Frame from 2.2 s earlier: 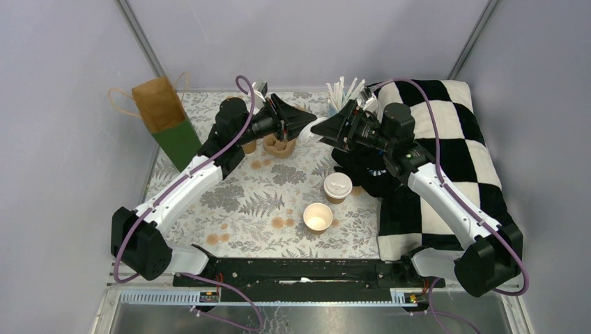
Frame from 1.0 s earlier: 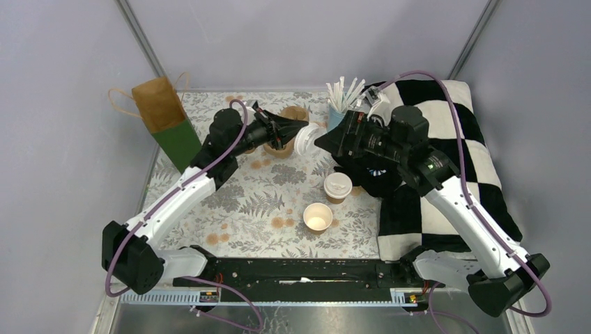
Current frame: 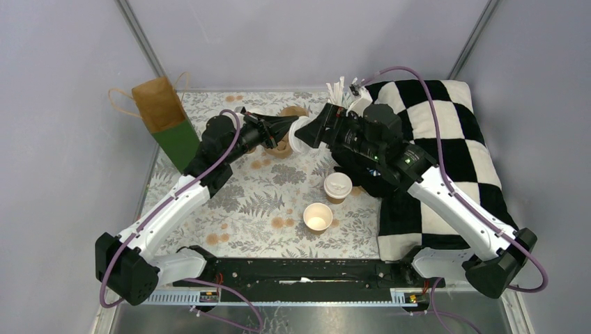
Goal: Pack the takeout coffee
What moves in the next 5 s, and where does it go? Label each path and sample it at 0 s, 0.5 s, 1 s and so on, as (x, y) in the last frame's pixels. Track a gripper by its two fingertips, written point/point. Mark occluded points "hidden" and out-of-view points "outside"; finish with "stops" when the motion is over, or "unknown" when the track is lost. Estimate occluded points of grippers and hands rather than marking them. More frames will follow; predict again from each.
white cup lid: (300, 134) (299, 134) (299, 135) (299, 135) (310, 153) (317, 197) (319, 216) stops
robot's left gripper: (297, 116)/(297, 116) (297, 116)/(297, 116) (297, 116)/(297, 116) (297, 117)/(296, 116) (272, 141)/(275, 121) (259, 174)/(273, 156) (254, 191)/(270, 176) (252, 191)/(269, 176) (252, 191)/(269, 177) (285, 210)/(298, 203) (293, 222)/(302, 217)
robot's right gripper: (296, 133)/(316, 135) (293, 132)/(314, 135) (293, 132)/(315, 134) (293, 132)/(314, 135) (302, 149)/(324, 148) (310, 205)/(332, 192) (310, 216)/(332, 201) (308, 219)/(330, 204) (307, 219)/(330, 204) (333, 211)/(353, 210) (326, 213)/(340, 214)

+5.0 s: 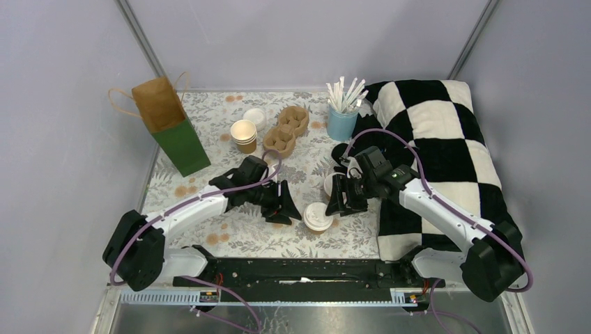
robot's left gripper: (292, 222)/(301, 217) (295, 222)/(305, 216) (295, 222)/(306, 217) (296, 215)/(308, 212) (300, 213)/(312, 209) (306, 213)/(313, 211) stops
robot's right gripper: (326, 213)/(340, 214) (323, 212)/(336, 213) (324, 217)/(336, 218) (324, 212)/(339, 214) (336, 212)/(343, 215) (335, 216)/(341, 218) (334, 216)/(339, 218) (335, 217)/(340, 219) (334, 216)/(342, 218) (332, 221)/(341, 224) (333, 223)/(342, 226)

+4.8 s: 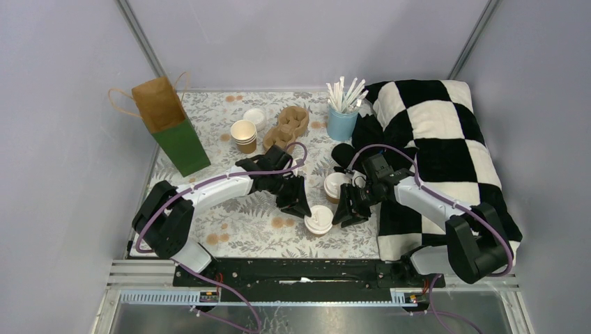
white cup lid: (319, 219) (319, 220) (319, 221) (319, 221) (319, 221) (319, 221) (319, 221) (319, 221) (322, 221) (332, 218) (340, 214)
brown paper coffee cup: (319, 221) (319, 222) (319, 222) (319, 222) (319, 222) (319, 223) (319, 223) (319, 223) (322, 223) (331, 220) (339, 217)
robot's left gripper: (306, 216)/(311, 215) (306, 204)/(321, 201) (299, 208)/(317, 205) (302, 219)/(312, 217) (304, 220)/(312, 218) (289, 195)/(310, 192) (245, 194)/(268, 185) (244, 196)/(267, 186) (245, 196)/(268, 186) (247, 195)/(270, 186) (247, 169)/(273, 160)
robot's right gripper: (332, 223)/(341, 226) (334, 216)/(347, 218) (325, 220)/(344, 220) (323, 228)/(337, 229) (323, 228)/(335, 230) (319, 212)/(342, 204) (306, 226)/(328, 210) (310, 228)/(330, 211) (310, 227)/(330, 211) (327, 220)/(349, 208) (319, 204)/(345, 192)

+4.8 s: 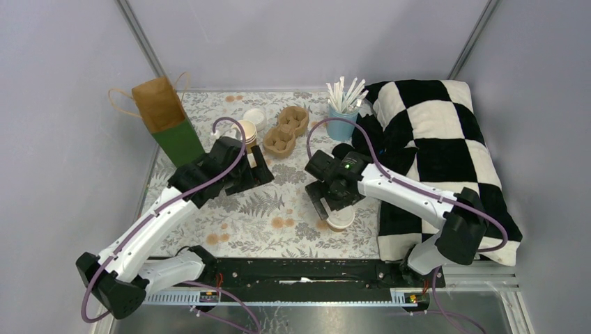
robot's left gripper: (247, 184)/(272, 176) (245, 151)/(271, 143) (247, 154)/(271, 147) (245, 164)/(269, 160) stops
robot's right gripper: (325, 216)/(350, 203) (319, 182)/(346, 173) (291, 140)/(306, 144) (289, 133)/(300, 135) (289, 134)/(295, 133) (294, 134)/(296, 134) stops

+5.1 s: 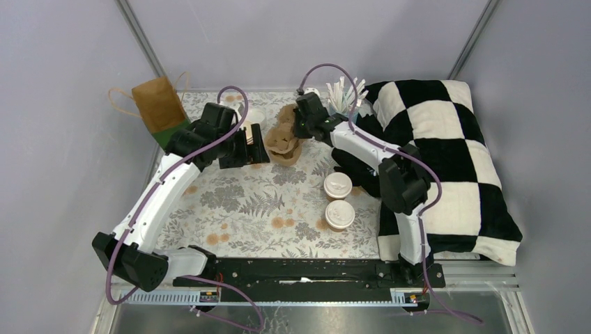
cardboard cup carrier: (286, 131) (287, 123) (297, 124) (310, 138) (314, 141) (314, 142) (314, 144) (317, 138) (327, 123) (308, 114) (282, 132)
green paper bag: (170, 126) (170, 126) (170, 126) (170, 126) (173, 133) (187, 152) (220, 180) (247, 190) (270, 186) stops
robot's left gripper: (243, 164)/(268, 159) (233, 142)/(257, 133) (174, 106)/(202, 92) (173, 109)/(191, 103) (187, 116)/(187, 116) (191, 144)/(191, 144) (227, 171)/(227, 171) (262, 185)/(262, 185) (276, 174)/(300, 173) (262, 106)/(281, 93) (240, 89)/(259, 75)
robot's right gripper: (295, 132)/(295, 132) (296, 126)/(296, 126) (309, 130)/(309, 130) (327, 144)/(327, 144) (327, 145)/(327, 145) (327, 145)/(327, 145) (327, 148)/(327, 148) (328, 144)/(328, 144) (340, 128)/(340, 128) (319, 115)/(319, 115) (297, 132)/(297, 132)

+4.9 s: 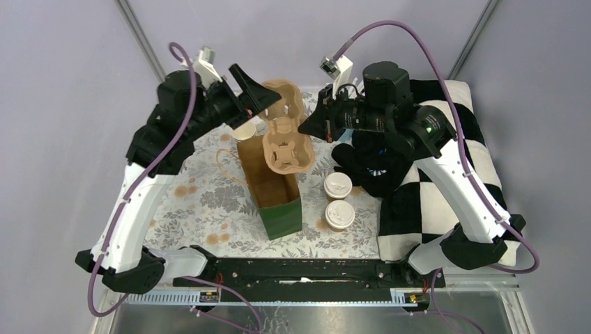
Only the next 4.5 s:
cardboard cup carrier: (285, 126) (273, 147) (270, 148) (269, 148) (268, 149) (267, 150) (265, 150) (260, 159) (262, 167) (268, 162)
robot's left gripper: (259, 107)/(277, 93) (236, 89)/(251, 87) (244, 112)/(256, 113) (237, 111)/(258, 112) (230, 126)/(250, 121) (236, 132)/(244, 129) (232, 132)/(240, 128) (242, 132)/(242, 132) (247, 140)/(247, 140) (251, 136)/(251, 136)
robot's right gripper: (299, 128)/(299, 128) (290, 145)/(290, 145) (283, 155)/(283, 155) (281, 152)/(281, 152) (282, 145)/(282, 145) (281, 150)/(281, 150) (279, 148)/(279, 148) (276, 156)/(282, 147) (277, 168)/(282, 140) (267, 181)/(264, 153)

